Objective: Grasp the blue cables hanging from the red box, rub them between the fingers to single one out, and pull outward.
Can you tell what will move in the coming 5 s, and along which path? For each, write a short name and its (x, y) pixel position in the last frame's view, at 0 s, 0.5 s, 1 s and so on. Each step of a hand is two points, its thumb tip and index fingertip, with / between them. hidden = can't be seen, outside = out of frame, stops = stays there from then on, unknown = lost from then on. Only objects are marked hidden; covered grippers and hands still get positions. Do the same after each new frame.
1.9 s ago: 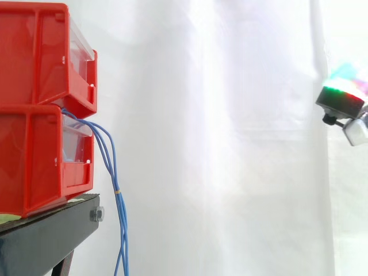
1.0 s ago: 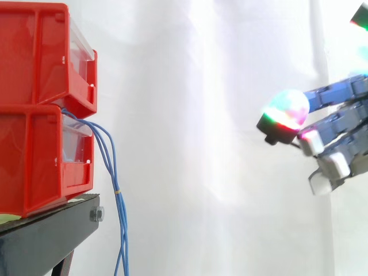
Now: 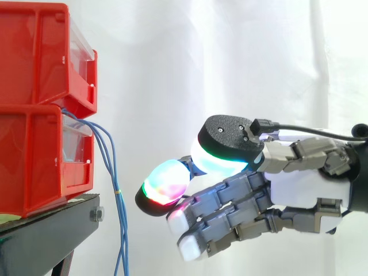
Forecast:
blue cable: (118, 181) (118, 181) (118, 181) (118, 181) (119, 179) (122, 177) (124, 174) (128, 164) (133, 160) (139, 160) (145, 159)
blue cable: (115, 185) (115, 185) (115, 185) (115, 184) (117, 183) (120, 180) (121, 179) (122, 169) (127, 167) (133, 167) (139, 168)
blue cable: (116, 184) (116, 184) (116, 184) (117, 183) (119, 182) (122, 179) (123, 177) (127, 168) (133, 165) (138, 164) (144, 163)
five-fingered robot hand: (206, 156)/(160, 185) (182, 190)/(144, 208) (173, 227)/(136, 240) (163, 196)/(119, 222) (163, 181)/(114, 216) (167, 173)/(116, 216) (166, 165)/(112, 209) (163, 116)/(104, 171) (158, 111)/(103, 162) (154, 121)/(104, 161) (149, 130)/(105, 161)

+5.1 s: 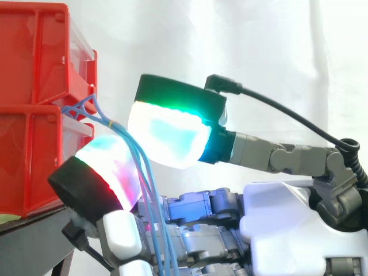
blue cable: (146, 159) (156, 152) (166, 146) (174, 139) (185, 136) (198, 138) (202, 134) (206, 133) (209, 132) (205, 115) (209, 105)
blue cable: (140, 168) (152, 162) (164, 155) (172, 147) (182, 141) (193, 136) (196, 132) (198, 129) (199, 126) (198, 108) (201, 101)
blue cable: (145, 163) (156, 158) (166, 152) (174, 145) (184, 140) (195, 137) (199, 134) (201, 132) (204, 130) (201, 112) (206, 105)
five-fingered robot hand: (148, 132)/(105, 161) (161, 114)/(118, 157) (172, 99)/(130, 151) (173, 101)/(139, 138) (183, 110)/(157, 136) (202, 124)/(185, 149) (205, 121)/(187, 147) (207, 111)/(190, 145) (210, 102)/(191, 144) (195, 71)/(173, 114) (194, 54)/(167, 101)

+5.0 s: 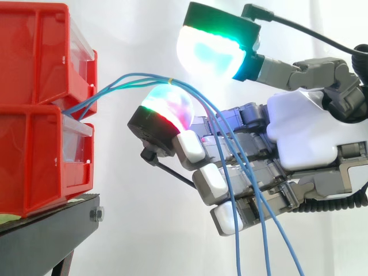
blue cable: (209, 105) (214, 75) (227, 66) (233, 69) (238, 67) (234, 63) (221, 75) (212, 81) (216, 75) (223, 74) (221, 67)
blue cable: (201, 101) (206, 77) (218, 72) (225, 67) (229, 65) (228, 63) (218, 73) (207, 79) (212, 75) (221, 66) (222, 62)
blue cable: (206, 105) (210, 76) (223, 69) (229, 69) (233, 66) (231, 63) (219, 75) (206, 81) (208, 81) (219, 76) (219, 67)
five-fingered robot hand: (194, 54)/(167, 101) (200, 47)/(171, 72) (203, 41)/(178, 66) (198, 35)/(185, 66) (209, 22)/(189, 62) (216, 27)/(187, 57) (212, 35)/(181, 60) (208, 51)/(173, 74) (202, 46)/(175, 76) (200, 29)/(185, 71) (208, 34)/(186, 64)

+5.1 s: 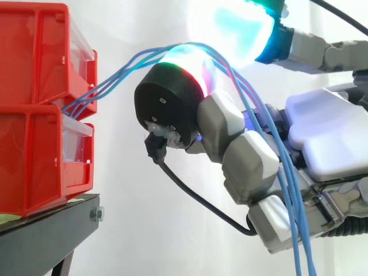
blue cable: (221, 66) (220, 71) (207, 121) (202, 134) (204, 132) (204, 131) (205, 131) (206, 130) (207, 130) (209, 132) (213, 130)
blue cable: (222, 61) (220, 64) (202, 122) (196, 136) (198, 134) (196, 134) (197, 135) (198, 134) (198, 134) (199, 135) (195, 134)
blue cable: (219, 66) (217, 74) (201, 122) (195, 137) stops
five-fingered robot hand: (210, 34)/(186, 62) (208, 40)/(184, 67) (222, 115)/(197, 137) (226, 136)/(204, 157) (224, 128)/(208, 155) (234, 135)/(207, 155) (231, 130)/(207, 154) (227, 121)/(207, 153) (224, 115)/(208, 154) (218, 116)/(209, 154) (219, 118)/(213, 148)

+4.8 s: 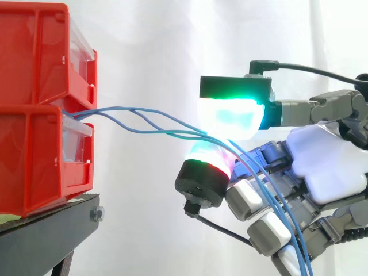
blue cable: (210, 135) (217, 122) (219, 131) (218, 157) (219, 161) (227, 152) (238, 131) (234, 133) (227, 153) (244, 143) (243, 148)
blue cable: (199, 135) (190, 134) (107, 172) (87, 183) (82, 184) (89, 186) (88, 186) (83, 186) (84, 187) (87, 187) (88, 187)
blue cable: (198, 139) (196, 140) (132, 173) (120, 181) (117, 180) stops
five-fingered robot hand: (216, 122)/(210, 154) (224, 113)/(216, 138) (235, 127)/(224, 148) (246, 158)/(236, 176) (255, 164)/(244, 183) (307, 158)/(289, 187) (310, 135)/(288, 168) (273, 134)/(255, 162) (262, 155)/(250, 175) (283, 145)/(270, 164) (288, 152)/(276, 169)

